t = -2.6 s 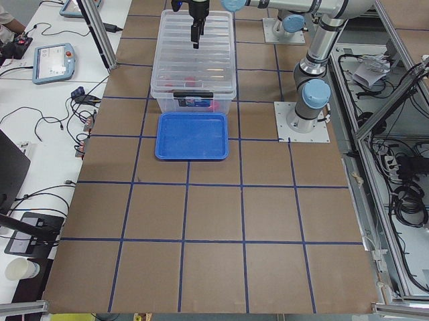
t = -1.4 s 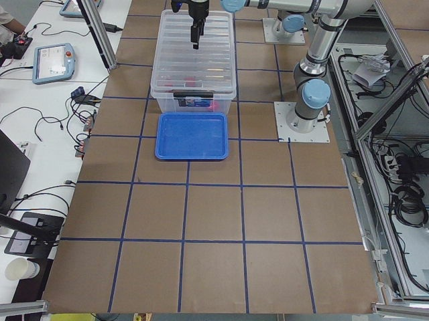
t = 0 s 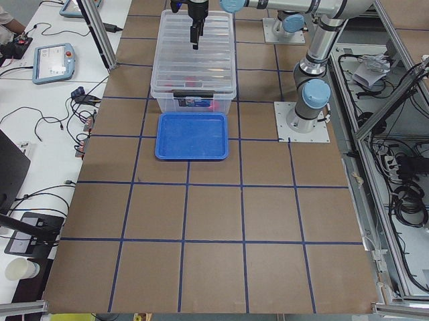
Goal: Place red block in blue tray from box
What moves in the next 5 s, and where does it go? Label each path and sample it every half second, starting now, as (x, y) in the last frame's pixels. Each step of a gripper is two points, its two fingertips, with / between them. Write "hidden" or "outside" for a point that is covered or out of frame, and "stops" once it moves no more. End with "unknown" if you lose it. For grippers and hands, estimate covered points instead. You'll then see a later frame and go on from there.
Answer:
clear plastic box lid: (194, 50) (194, 49) (194, 47) (195, 42) (195, 33) (196, 28) (196, 24) (196, 22) (196, 21) stops
robot's left gripper: (196, 50)/(200, 37) (196, 50)/(200, 38) (196, 51)/(201, 38) (196, 50)/(201, 37) (196, 50)/(201, 37) (196, 51)/(200, 38) (194, 52)/(198, 39) (196, 61)/(200, 48) (193, 74)/(197, 61) (192, 83)/(196, 70) (194, 88)/(197, 75)
robot's right gripper: (195, 14)/(196, 5) (195, 15)/(196, 6) (195, 15)/(196, 6) (193, 11)/(195, 2) (193, 5)/outside outside outside outside stops

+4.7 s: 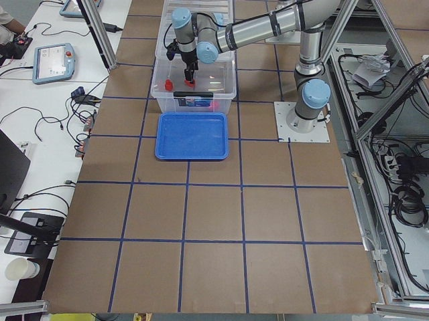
red block: hidden hidden hidden hidden hidden hidden hidden (184, 73) (185, 87) (186, 110) (186, 132)
robot's left gripper: (192, 84)/(196, 71) (194, 91)/(197, 78) (194, 97)/(197, 85) (193, 100)/(196, 87) (191, 103)/(194, 91) (192, 103)/(194, 95) (189, 96)/(190, 91) (184, 79)/(185, 74) (183, 82)/(184, 76) (182, 117)/(184, 111) (185, 135)/(187, 129)

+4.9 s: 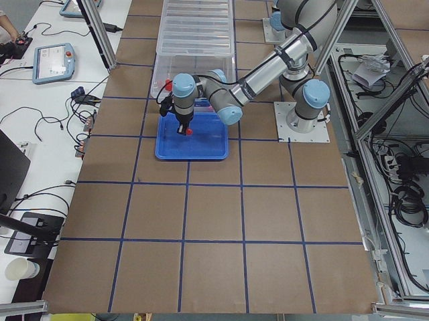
clear plastic box lid: (196, 17) (196, 17) (196, 17) (196, 17) (196, 24) (196, 32) (195, 41) (195, 46) (195, 49) stops
robot's left gripper: (184, 135)/(186, 129) (183, 133)/(186, 123) (185, 111)/(190, 95) (188, 68)/(193, 56) (199, 41)/(204, 29) (202, 48)/(205, 35) (199, 50)/(202, 37) (200, 48)/(204, 35) (201, 47)/(205, 34) (202, 50)/(206, 37) (202, 50)/(206, 38)
robot's right gripper: outside outside outside outside outside (195, 1)/outside (193, 7)/outside (193, 10)/(197, 2) (193, 12)/(197, 3) (193, 6)/outside outside

